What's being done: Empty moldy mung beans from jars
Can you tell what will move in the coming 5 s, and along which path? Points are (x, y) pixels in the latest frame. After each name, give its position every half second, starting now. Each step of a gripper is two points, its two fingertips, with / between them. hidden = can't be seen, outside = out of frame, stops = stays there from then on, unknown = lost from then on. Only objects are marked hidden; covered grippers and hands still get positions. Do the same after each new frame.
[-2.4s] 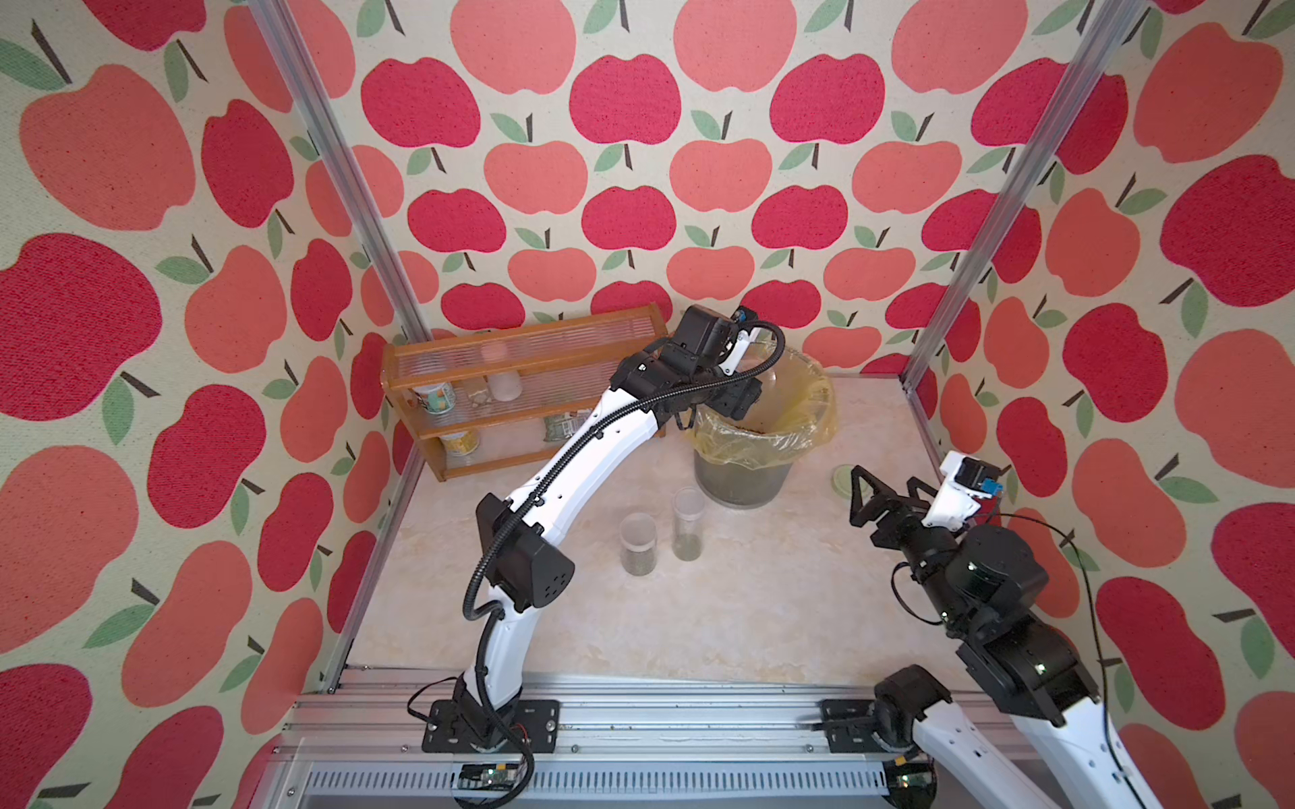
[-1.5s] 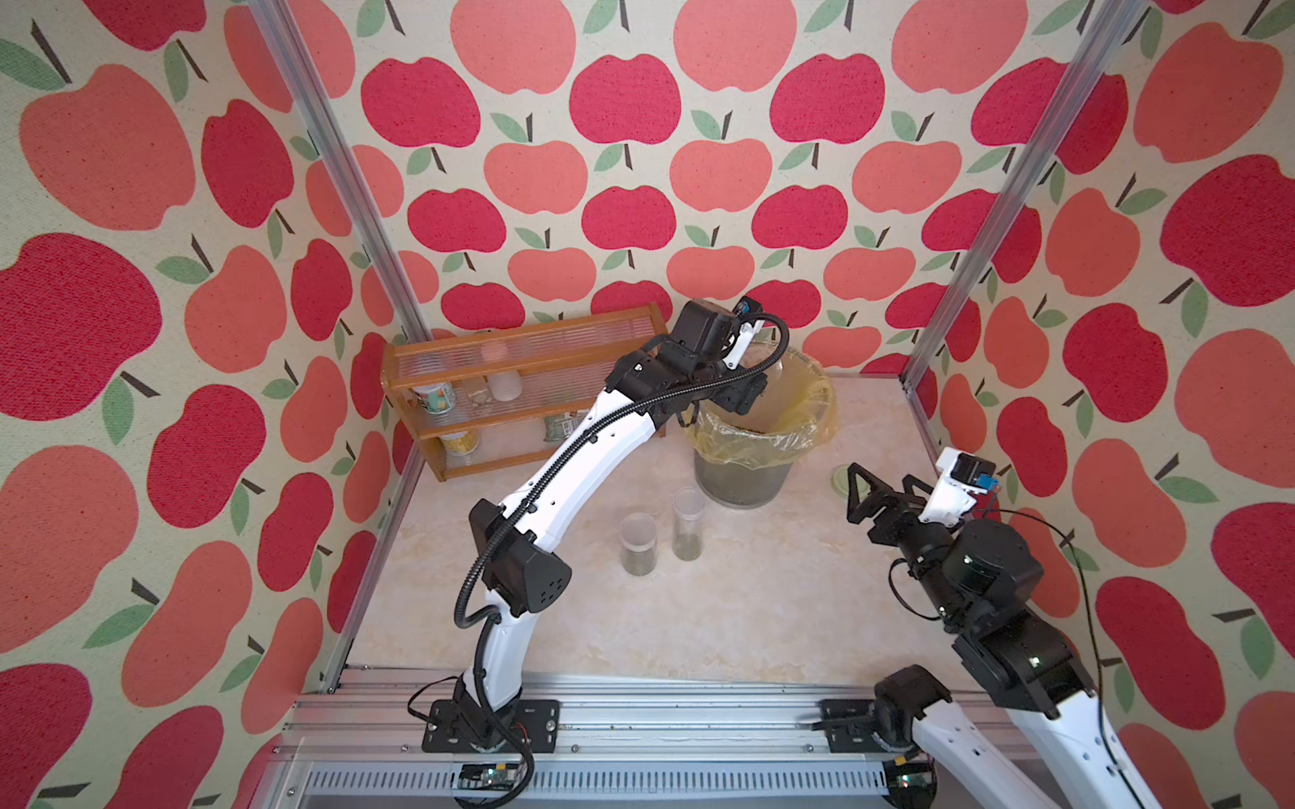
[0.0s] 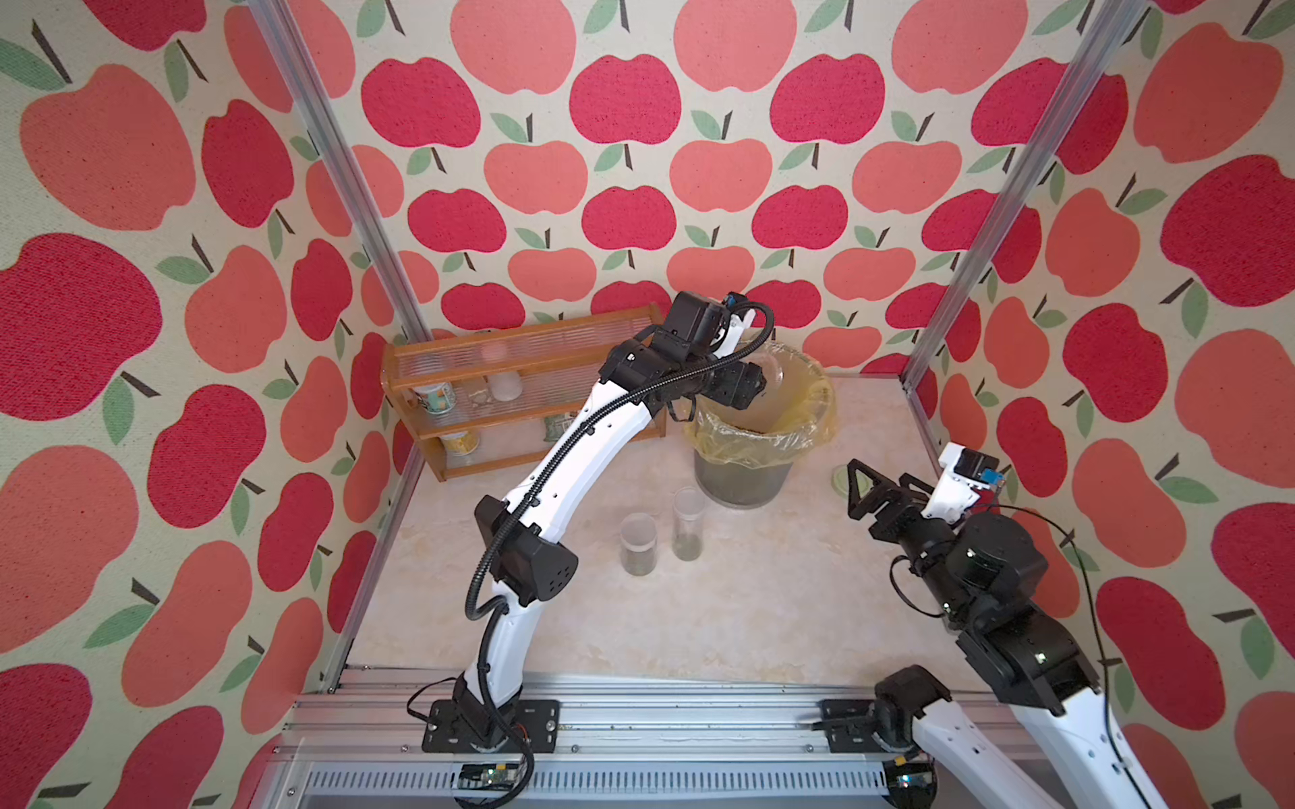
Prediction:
robot's left gripper: (721, 365)/(762, 382) (725, 379)/(765, 397) (723, 371)/(763, 389) (714, 371)/(755, 388) (707, 375)/(747, 391) (701, 367)/(740, 381) (717, 350)/(757, 367) (726, 368)/(765, 385) (721, 372)/(760, 390) (714, 341)/(753, 363) (700, 354)/(735, 379)
robot's right gripper: (850, 462)/(899, 476) (850, 460)/(899, 475) (852, 461)/(901, 476) (854, 462)/(903, 478) (851, 467)/(899, 482) (845, 466)/(894, 481) (845, 465)/(894, 481) (845, 466)/(895, 481) (838, 466)/(887, 480) (813, 447)/(849, 445) (801, 401)/(813, 395)

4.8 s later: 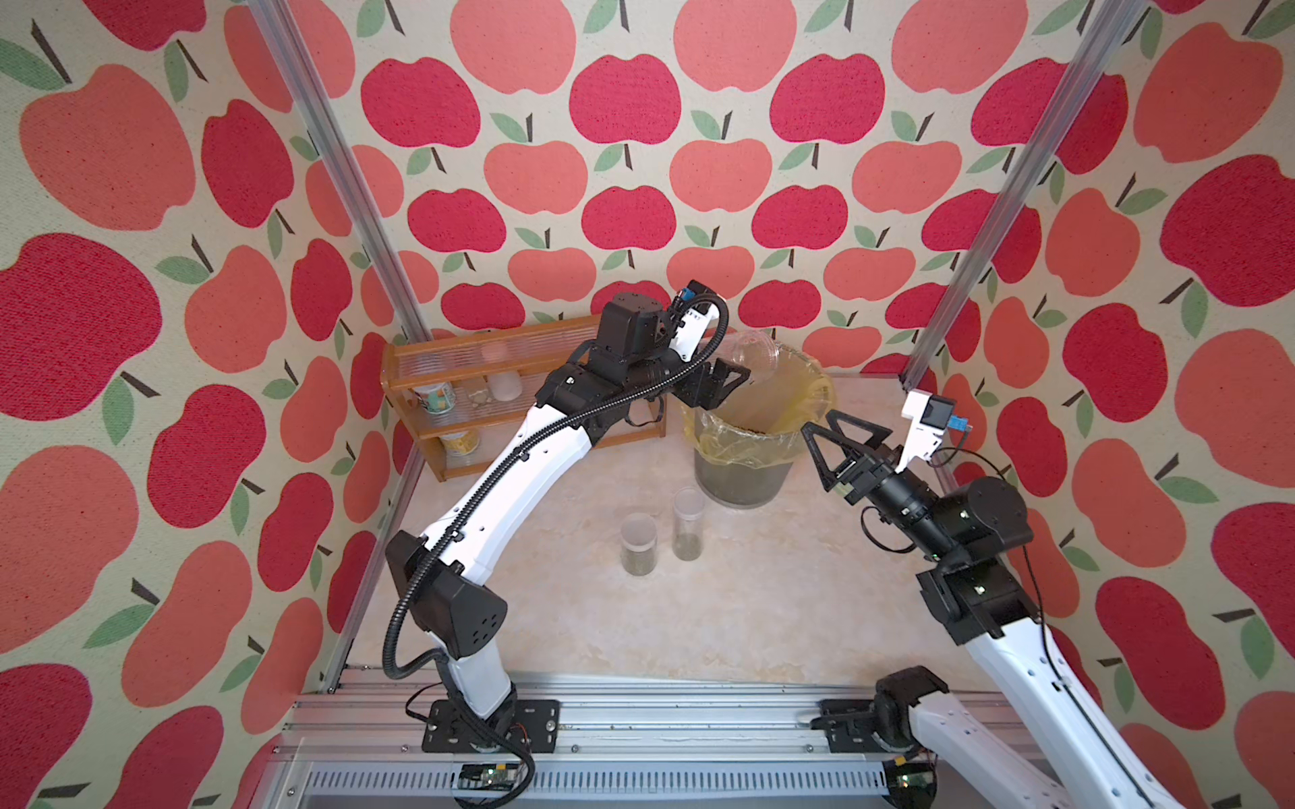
large clear jar: (745, 366) (736, 364) (736, 362) (745, 348) (767, 366) (768, 354) (772, 363) (769, 367) (767, 371) (773, 382) (804, 404)
robot's left gripper: (709, 349)/(746, 372) (701, 351)/(735, 380) (712, 349)/(742, 383) (726, 341)/(754, 379) (750, 359)/(773, 398) (752, 344)/(773, 383) (756, 353)/(776, 392) (758, 359)/(775, 399) (758, 362)/(775, 401) (747, 347)/(775, 394) (690, 346)/(731, 401)
robot's right gripper: (805, 424)/(827, 414) (787, 384)/(793, 383) (780, 365)/(778, 366) (780, 360)/(776, 355) (779, 356)/(773, 353) (775, 361)/(769, 357) (782, 360)/(773, 358) (781, 364)/(774, 361) (778, 365)/(774, 362) (768, 373)/(773, 376) (799, 385)/(822, 379)

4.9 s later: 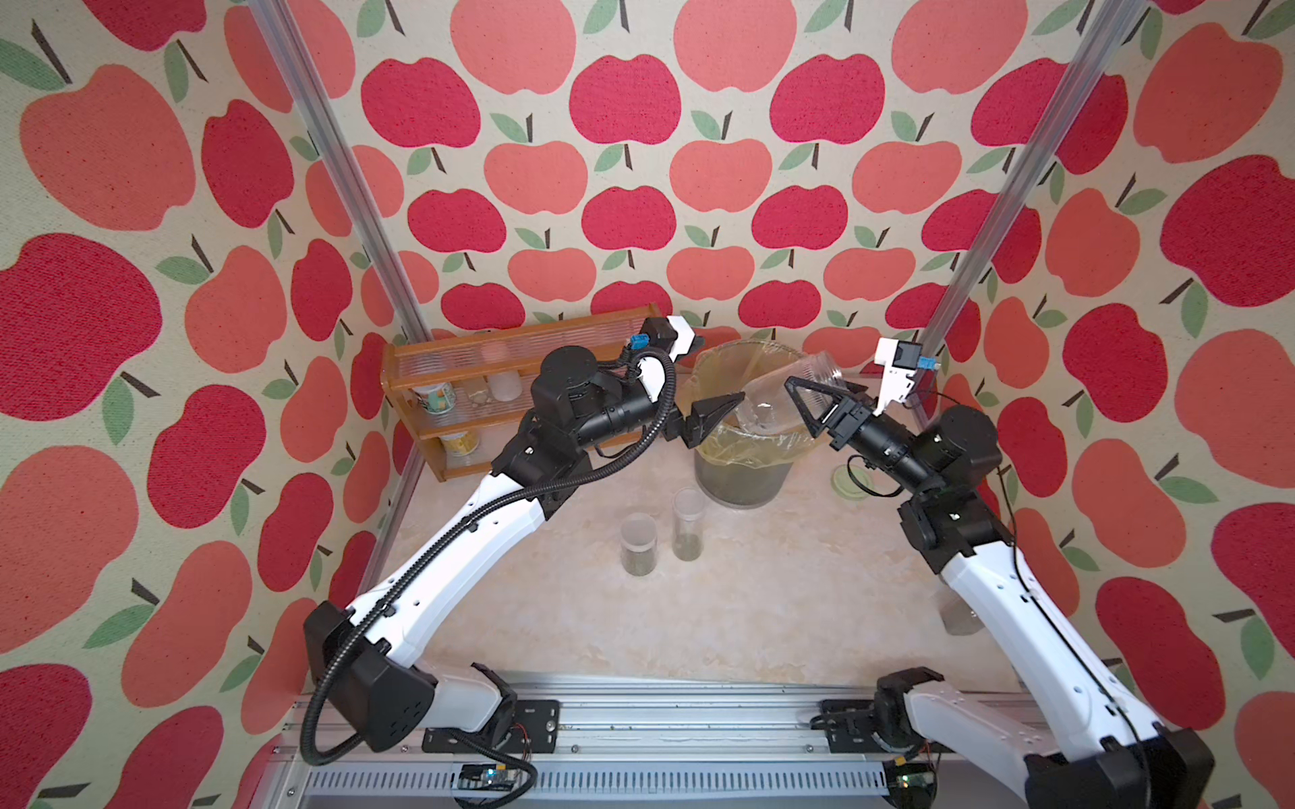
large clear jar: (791, 396) (858, 433) (854, 485) (884, 479) (915, 455) (900, 425) (882, 425) (864, 425) stops
robot's left gripper: (705, 342)/(743, 395) (620, 383)/(673, 428) (577, 424)/(634, 459) (574, 426)/(632, 456) (574, 426)/(631, 454) (576, 427)/(633, 453) (582, 428)/(637, 454) (586, 429)/(640, 453) (581, 421)/(636, 443) (604, 427)/(655, 450) (641, 472)/(688, 499)
robot's right gripper: (790, 379)/(807, 376) (833, 423)/(877, 413) (826, 474)/(872, 475) (853, 463)/(899, 476) (889, 438)/(931, 457) (872, 405)/(910, 420) (848, 412)/(887, 420) (839, 415)/(879, 419) (840, 416)/(887, 424) (848, 416)/(898, 428) (831, 463)/(883, 461)

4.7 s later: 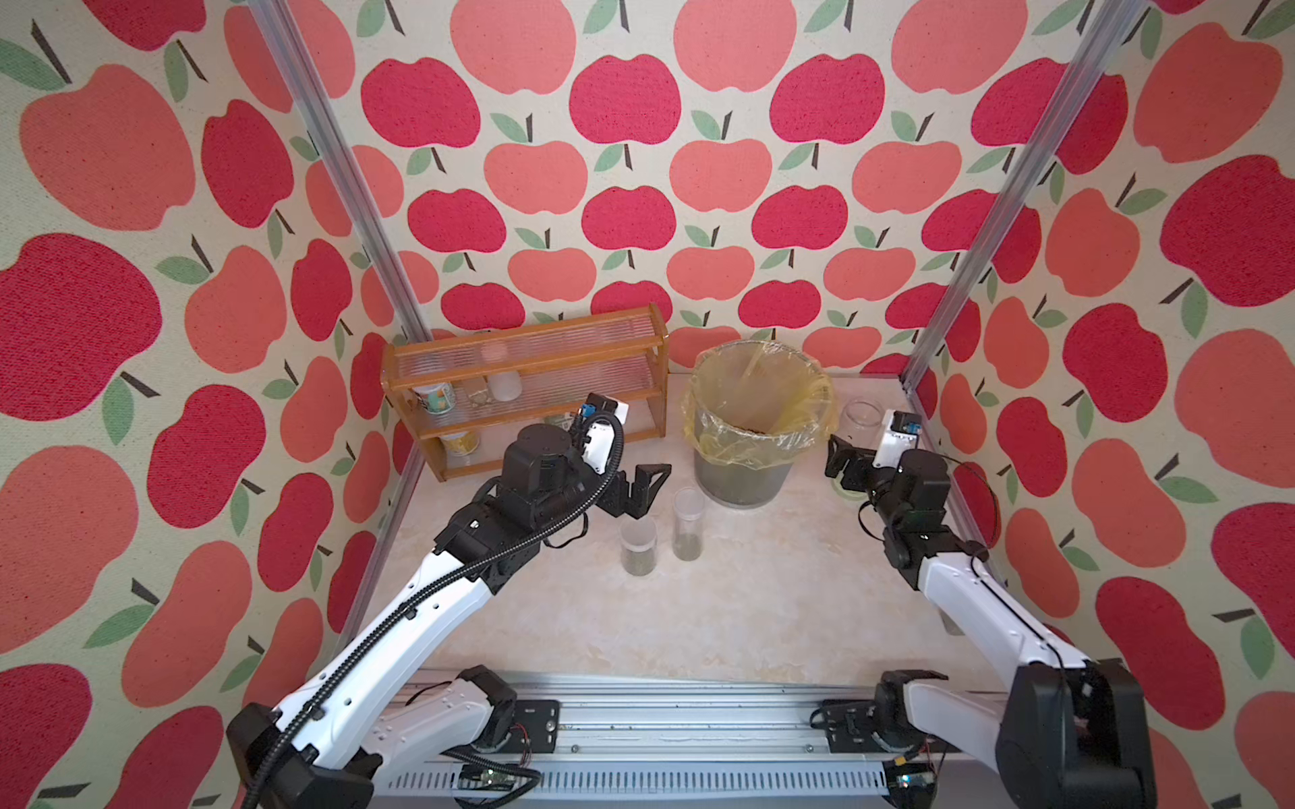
slim lidded jar of mung beans: (688, 526) (688, 526) (688, 526) (688, 526) (688, 526) (688, 526) (687, 525) (685, 521) (678, 510) (666, 489) (685, 467)
robot's left gripper: (622, 445)/(670, 470) (651, 481)/(693, 504) (667, 480)/(707, 501) (669, 488)/(710, 509) (672, 488)/(712, 509) (673, 493)/(709, 513) (676, 495)/(704, 510) (676, 493)/(702, 509) (666, 478)/(694, 493) (645, 460)/(675, 476) (655, 430)/(685, 449)
robot's right gripper: (832, 437)/(882, 445) (827, 486)/(875, 476) (820, 514)/(863, 500) (815, 524)/(857, 510) (815, 527)/(856, 514) (817, 528)/(859, 517) (819, 527)/(861, 517) (819, 527)/(862, 517) (819, 527)/(862, 518) (815, 521)/(849, 506) (800, 502)/(820, 476)

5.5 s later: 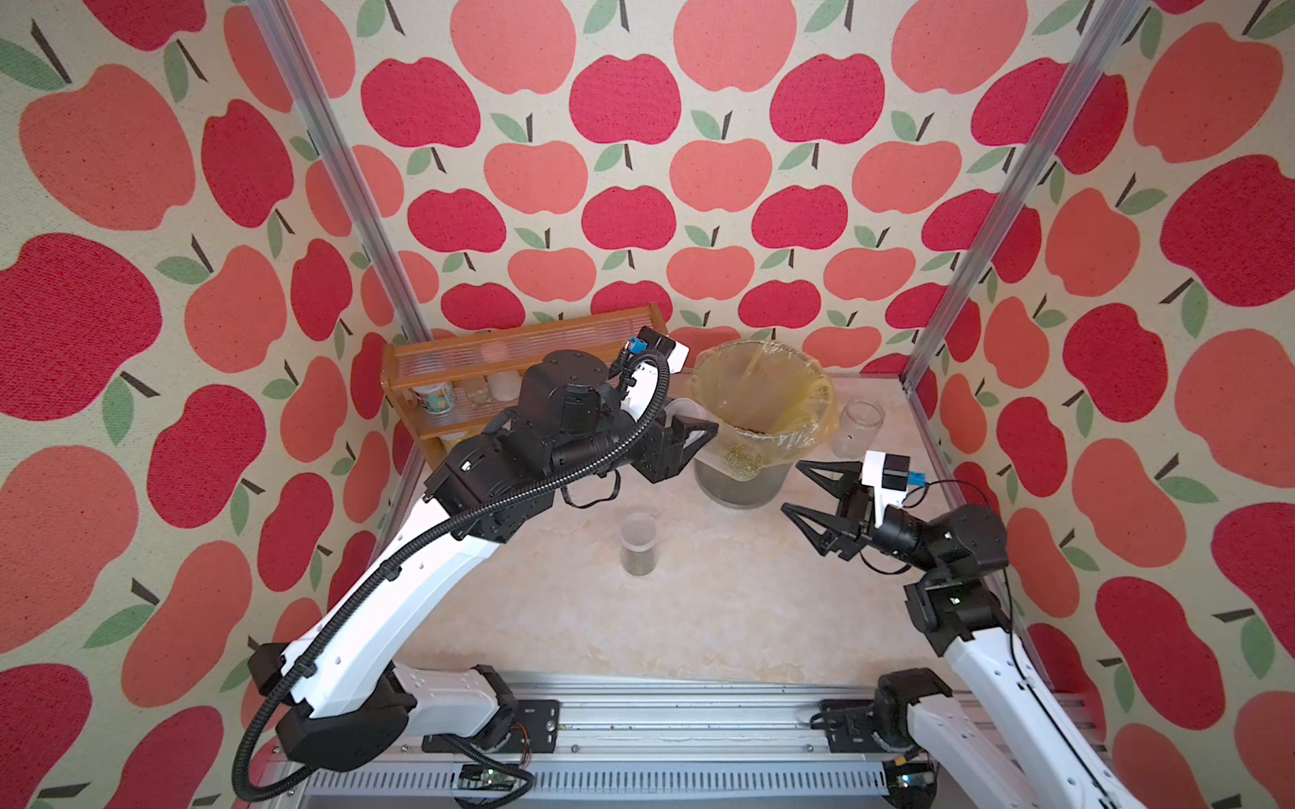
slim lidded jar of mung beans: (714, 441) (736, 449) (752, 452) (767, 455) (765, 450) (764, 446) (764, 444) stops
robot's left gripper: (686, 409)/(716, 430) (709, 414)/(735, 438) (729, 420)/(753, 444) (737, 417)/(759, 440) (736, 409)/(757, 432) (732, 409)/(753, 430) (731, 404)/(752, 424) (736, 407)/(756, 425) (738, 405)/(758, 422) (737, 402)/(757, 417) (731, 396)/(761, 419)
robot's right gripper: (784, 505)/(798, 465) (774, 502)/(791, 457) (767, 503)/(784, 454) (766, 498)/(784, 450) (768, 490)/(783, 448) (768, 487)/(783, 445) (766, 483)/(779, 443) (762, 481)/(775, 441) (758, 480)/(771, 443) stops

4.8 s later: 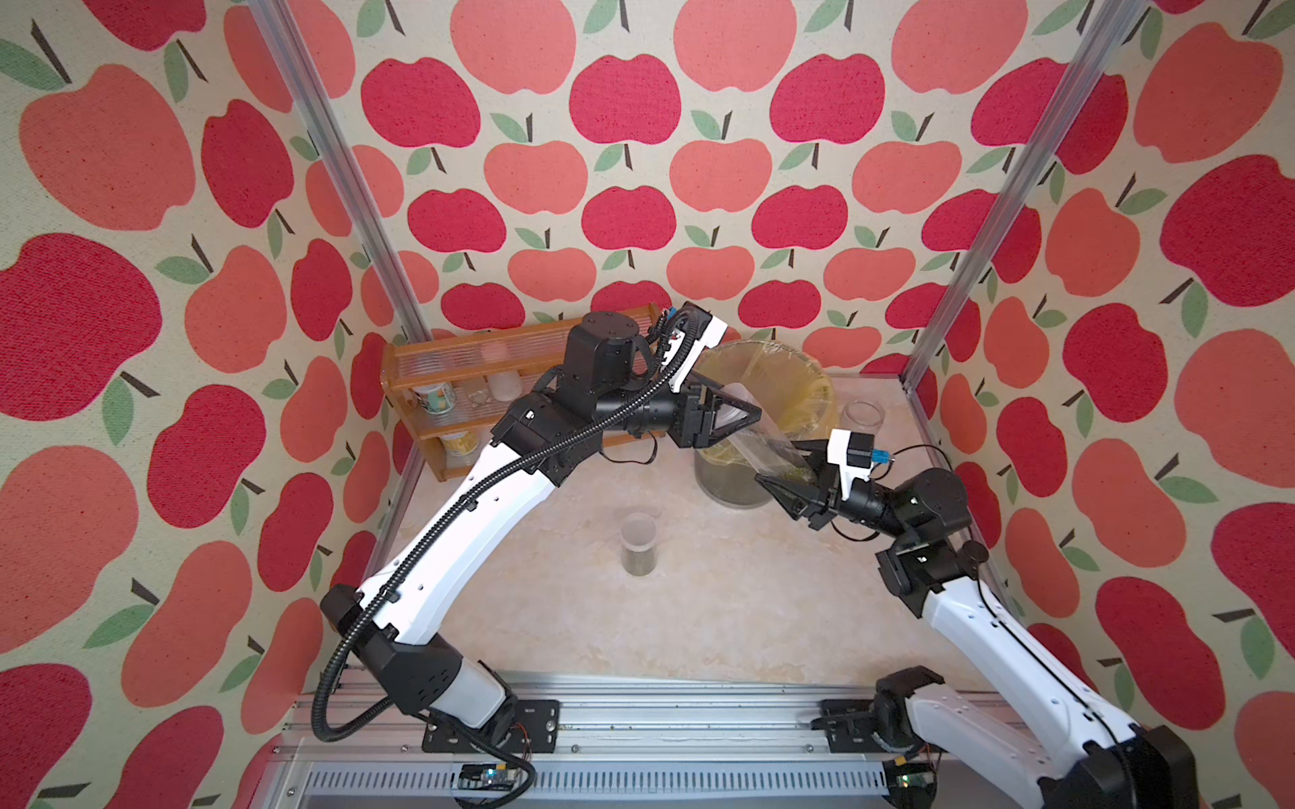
robot's left gripper: (738, 398)/(758, 414) (721, 383)/(758, 413) (700, 403)/(740, 428) (705, 388)/(744, 409) (726, 399)/(754, 414) (732, 397)/(758, 408) (724, 392)/(766, 406) (712, 393)/(742, 411) (724, 401)/(749, 416) stops
robot's right gripper: (757, 475)/(768, 443) (760, 465)/(772, 437) (761, 479)/(773, 453) (752, 491)/(762, 464) stops

